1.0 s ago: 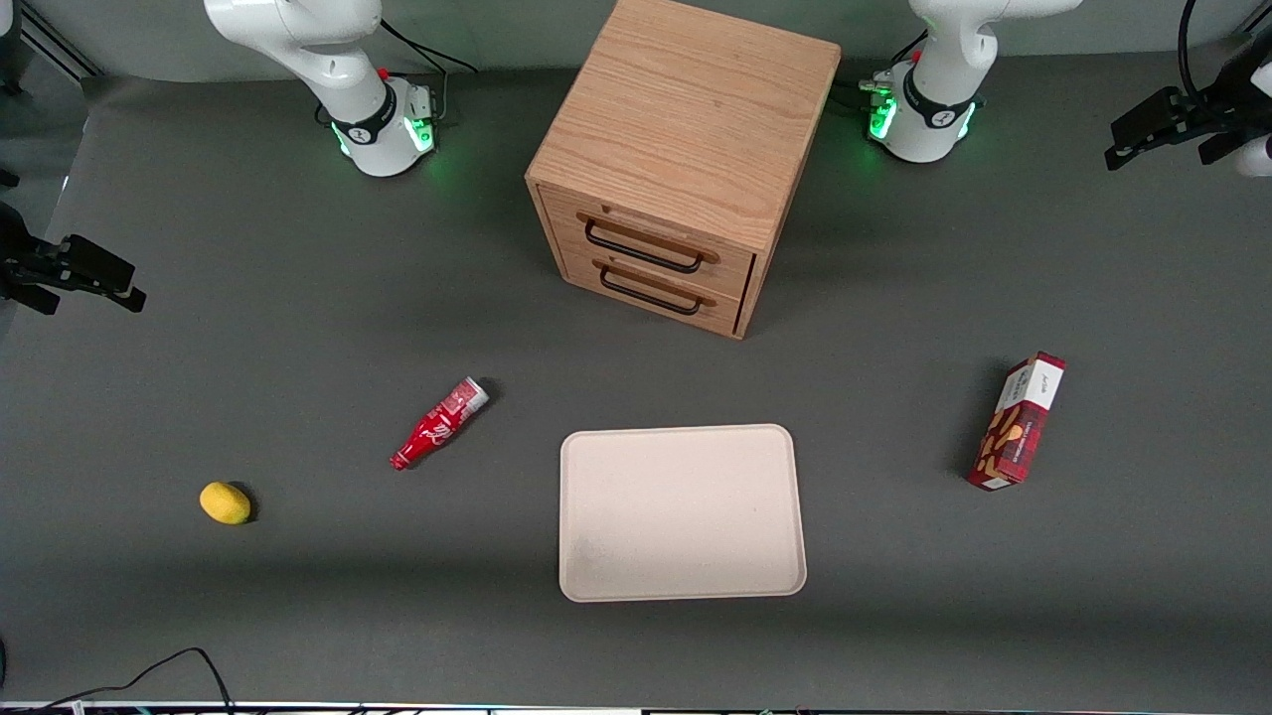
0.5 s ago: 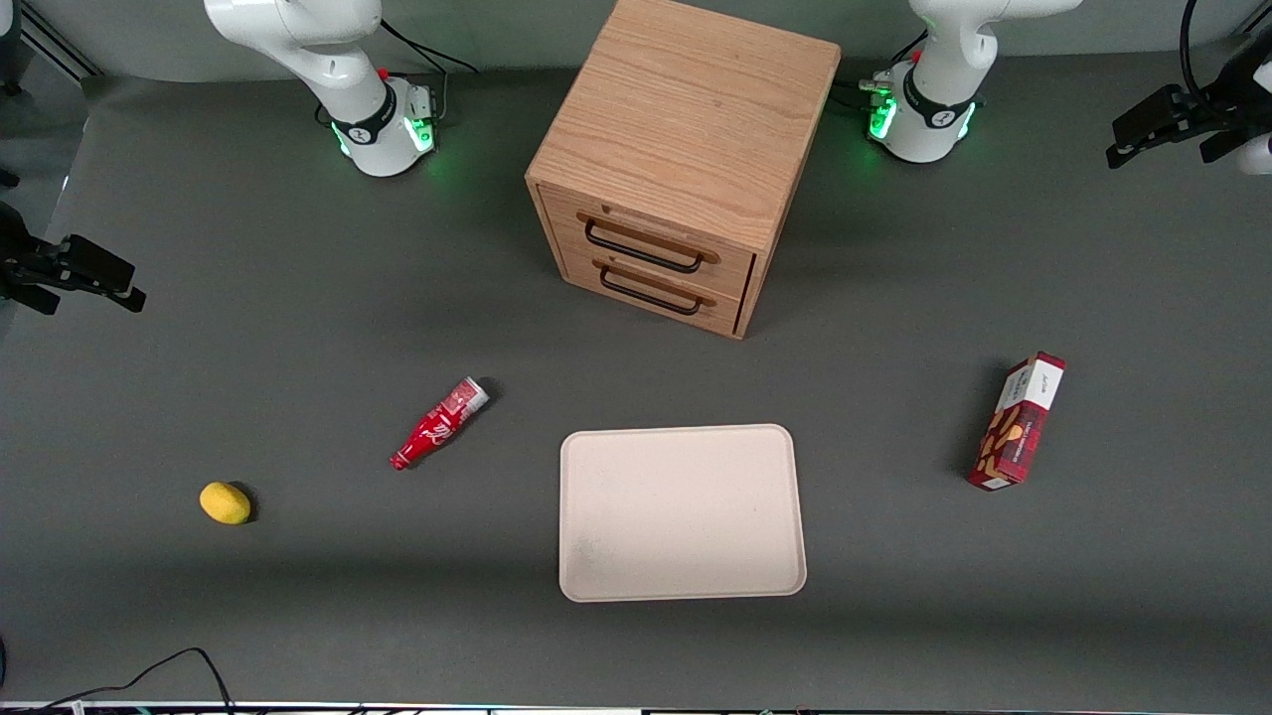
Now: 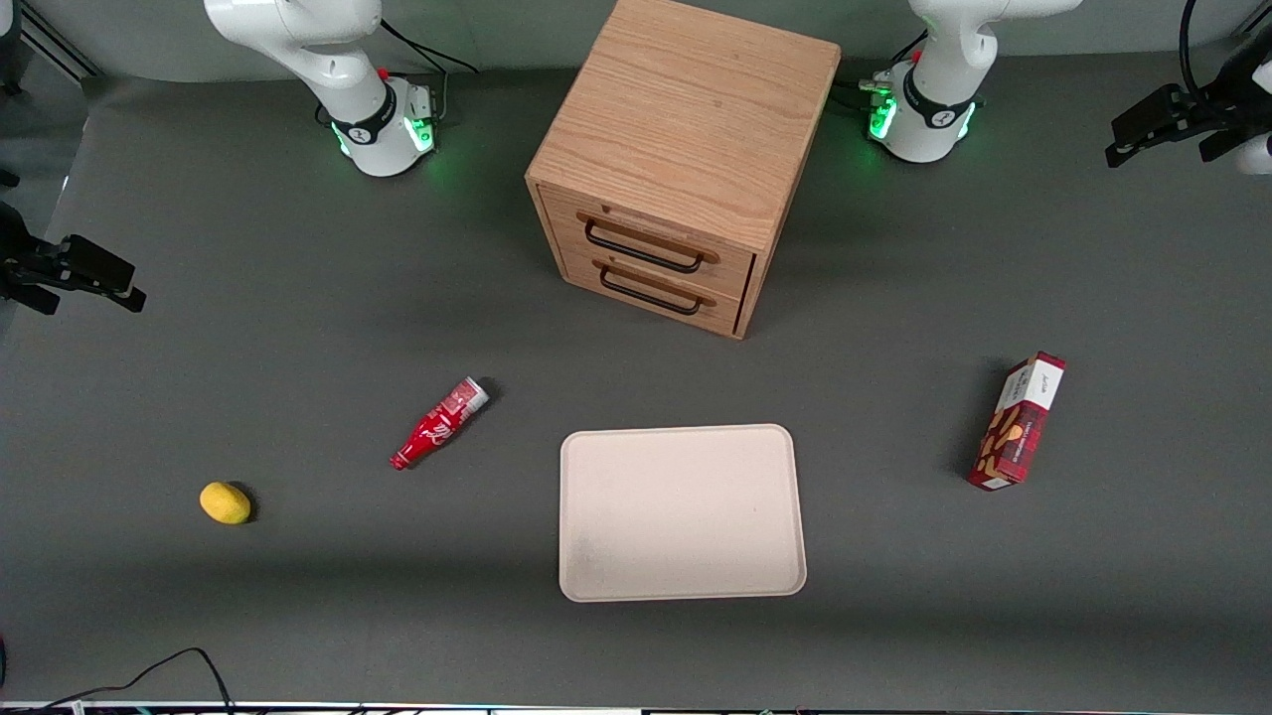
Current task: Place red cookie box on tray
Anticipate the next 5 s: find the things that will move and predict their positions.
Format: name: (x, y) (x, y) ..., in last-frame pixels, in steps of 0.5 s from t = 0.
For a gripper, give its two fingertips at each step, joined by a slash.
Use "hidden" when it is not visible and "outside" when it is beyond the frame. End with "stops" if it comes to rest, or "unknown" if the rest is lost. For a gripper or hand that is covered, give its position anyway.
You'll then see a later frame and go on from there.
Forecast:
red cookie box: (1018, 421) (1018, 421) (1018, 421) (1018, 421) (1018, 421) (1018, 421) (1017, 421) (1015, 419) (1028, 417) (1072, 397) (1067, 350)
gripper: (1112, 160)/(1199, 155) (1112, 159)/(1199, 154) (1132, 187)/(1216, 195) (1098, 300)/(1170, 318) (1046, 367)/(1108, 390) (1013, 390)/(1070, 412) (988, 399)/(1042, 421) (1002, 409)/(1021, 416) (1008, 410)/(1026, 417) (1070, 389)/(1092, 398) (1067, 328)/(1093, 334)

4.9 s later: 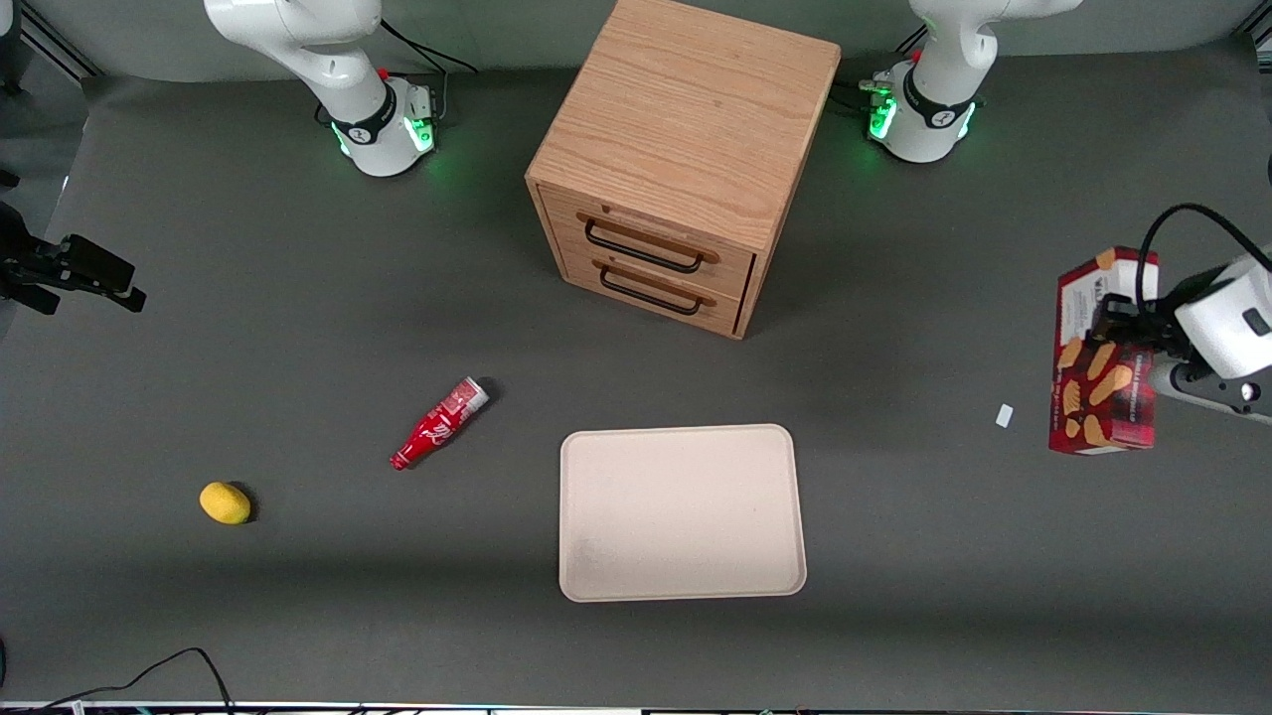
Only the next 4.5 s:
red cookie box: (1105, 352) (967, 345) (869, 405) (801, 471) (784, 489) stops
gripper: (1088, 340)/(1114, 347) (947, 320)/(973, 322) (831, 405)/(855, 405) (784, 466)/(805, 466) (769, 484)/(788, 486) (768, 488)/(790, 489) (760, 490)/(818, 494) (804, 445)/(874, 446) (950, 321)/(1034, 325) (1128, 206)/(1216, 212)

